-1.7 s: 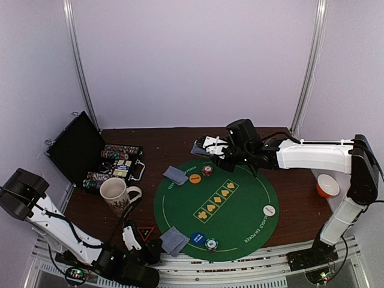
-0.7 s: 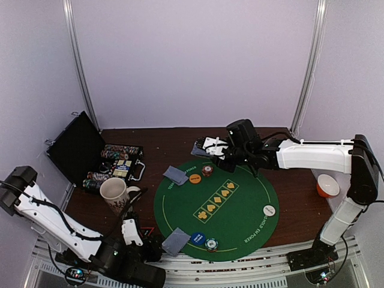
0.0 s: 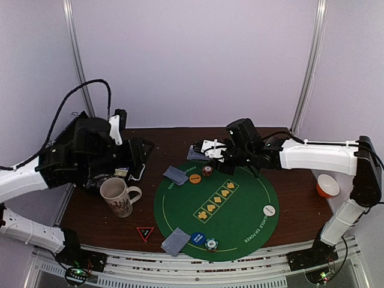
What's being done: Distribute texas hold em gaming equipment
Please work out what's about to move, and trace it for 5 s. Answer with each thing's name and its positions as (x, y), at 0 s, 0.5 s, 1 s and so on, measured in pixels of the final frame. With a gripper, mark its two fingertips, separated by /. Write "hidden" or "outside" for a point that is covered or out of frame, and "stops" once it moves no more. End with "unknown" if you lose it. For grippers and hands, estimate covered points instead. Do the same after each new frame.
blue-backed card deck: (199, 154) (196, 148) (192, 149) (189, 155) (188, 157) (189, 159) (191, 161) (191, 161) stops
queen of clubs card: (199, 153) (196, 148) (192, 149) (189, 154) (188, 156) stops
left gripper: (154, 144)/(154, 147) (173, 141)/(173, 144) (186, 144)/(186, 148) (187, 149)/(186, 153) (188, 150)/(188, 154) (192, 152)/(192, 156) (193, 153)/(193, 157) (193, 153)/(193, 157) (192, 153)/(192, 156) (190, 152)/(190, 154) (186, 150)/(186, 152)
right gripper: (194, 146)/(200, 157) (191, 142)/(197, 152) (187, 141)/(194, 152) (184, 145)/(191, 157) (183, 145)/(190, 159) (181, 144)/(190, 161) (182, 147)/(191, 163) stops

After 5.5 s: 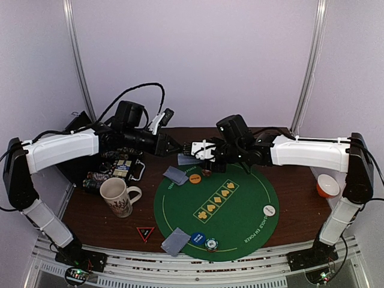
blue-backed card deck: (191, 158) (192, 158) (194, 154) (196, 149) (215, 141) (225, 133) (226, 133) stops
queen of clubs card: (190, 158) (191, 157) (191, 153) (191, 148) (181, 138) (191, 183) (206, 185) (206, 199) (203, 214) stops
four of clubs card: hidden hidden hidden hidden (215, 140) (225, 132) (226, 133) stops
left gripper: (183, 148)/(183, 150) (182, 150)/(182, 152) (182, 148)/(182, 150) (181, 141)/(181, 143) (170, 132)/(170, 134) (182, 177)/(181, 179) (199, 184)/(199, 187) (199, 199)/(198, 201) (195, 211)/(195, 215) (207, 197)/(206, 201) (210, 214)/(206, 217)
right gripper: (184, 148)/(193, 161) (183, 148)/(193, 160) (186, 145)/(195, 157) (191, 142)/(198, 153) (209, 132)/(216, 144) (220, 123)/(226, 137) (221, 123)/(227, 137) stops

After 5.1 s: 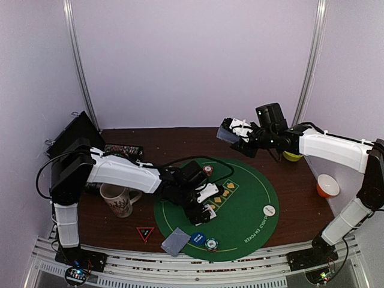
blue-backed card deck: (228, 135) (228, 135) (229, 136) (229, 137) (229, 138) (230, 139) (230, 139) (231, 139) (231, 139) (231, 139) (223, 143)
queen of clubs card: (203, 215) (202, 217) (202, 218) (196, 219) (191, 219) (192, 219) (193, 218) (196, 219) (198, 220) stops
four of clubs card: (228, 134) (228, 134) (229, 135) (229, 136) (229, 137) (230, 138) (230, 138) (231, 138) (231, 139) (231, 139) (223, 143)
left gripper: (210, 217)/(206, 221) (208, 219)/(203, 221) (203, 223)/(197, 222) (196, 222)/(190, 220) (190, 221)/(185, 218) (191, 219)/(185, 216) (183, 210)/(179, 209) (187, 212)/(183, 211) (189, 213)/(185, 212) (190, 207)/(187, 207) (195, 158)/(194, 160)
right gripper: (223, 124)/(229, 139) (223, 124)/(229, 139) (223, 124)/(230, 139) (224, 125)/(230, 140) (224, 126)/(230, 141) (224, 127)/(231, 142) (224, 128)/(231, 142) (225, 128)/(232, 143) (225, 128)/(232, 143) (225, 128)/(232, 143) (217, 133)/(225, 147)

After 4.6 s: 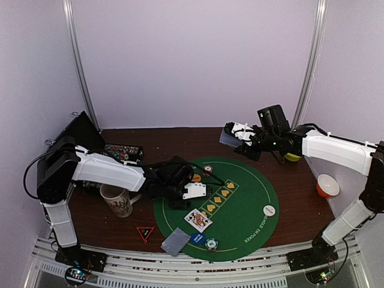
blue-backed card deck: (231, 139) (221, 145) (210, 153) (205, 154) (204, 155) (204, 154) (206, 152) (212, 146) (222, 142) (222, 143) (226, 140)
four of clubs card: (231, 139) (221, 144) (210, 152) (204, 153) (201, 154) (198, 164) (194, 199) (193, 206) (193, 206) (194, 206) (196, 197)
red-suit face card: hidden hidden hidden hidden hidden hidden (206, 151) (212, 145) (222, 141) (222, 142) (226, 140)
left gripper: (191, 205)/(187, 206) (196, 145)/(196, 148) (202, 143)/(201, 150) (203, 147)/(202, 153) (200, 149)/(200, 151) (197, 147)/(197, 148) (193, 146)/(193, 148) (183, 158)/(181, 160) (187, 197)/(179, 200) (192, 205)/(182, 207) (193, 195)/(188, 197)
right gripper: (225, 128)/(232, 143) (215, 134)/(223, 148) (203, 140)/(212, 155) (198, 141)/(207, 156) (197, 141)/(206, 157) (197, 141)/(206, 156) (198, 139)/(207, 154) (205, 135)/(214, 149) (215, 130)/(224, 145) (215, 131)/(224, 146) (220, 129)/(228, 143)

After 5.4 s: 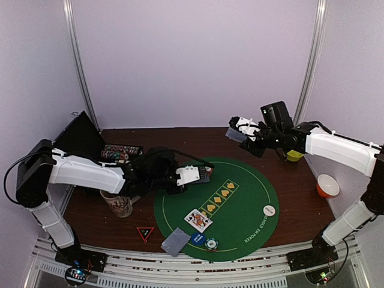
blue-backed card deck: (236, 134) (241, 135) (241, 136) (242, 136) (242, 136) (242, 136) (242, 136) (242, 136) (235, 140) (225, 148) (220, 150)
four of clubs card: (199, 178) (214, 207) (211, 212) (208, 207) stops
red-suit face card: (236, 134) (241, 134) (241, 135) (242, 136) (242, 136) (242, 136) (242, 136) (242, 136) (235, 140) (225, 147) (220, 150)
left gripper: (194, 178)/(193, 181) (208, 205)/(207, 207) (205, 211)/(203, 213) (200, 204)/(199, 207) (201, 206)/(200, 209) (202, 207)/(201, 210) (203, 200)/(203, 210) (200, 195)/(199, 203) (206, 164)/(205, 167) (217, 142)/(215, 146) (217, 144)/(216, 147)
right gripper: (230, 122)/(238, 138) (235, 122)/(242, 138) (235, 123)/(242, 139) (236, 124)/(243, 140) (237, 124)/(243, 140) (237, 124)/(243, 140) (237, 124)/(243, 140) (237, 124)/(243, 140) (230, 128)/(237, 144) (219, 134)/(227, 151) (214, 136)/(222, 153)

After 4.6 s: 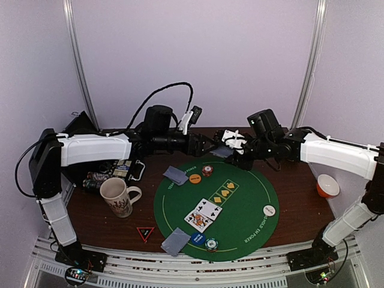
blue-backed card deck: (222, 151) (220, 150) (219, 150) (219, 150) (220, 149) (227, 145) (235, 140) (240, 136) stops
red-suit face card: (222, 150) (219, 150) (217, 150) (217, 148) (217, 147) (203, 141) (193, 143) (209, 185) (228, 192) (229, 200) (229, 202)
left gripper: (219, 143)/(217, 148) (216, 144)/(215, 147) (214, 142)/(214, 144) (210, 140)/(210, 142) (207, 140)/(207, 143) (193, 135)/(193, 137) (182, 138)/(182, 140) (200, 180)/(199, 183) (221, 189)/(220, 191) (227, 191)/(224, 194) (231, 187)/(227, 190)
right gripper: (215, 136)/(224, 153) (213, 136)/(222, 153) (212, 136)/(221, 152) (212, 136)/(221, 152) (212, 136)/(221, 152) (220, 131)/(229, 148) (228, 127)/(236, 144) (233, 122)/(241, 140) stops

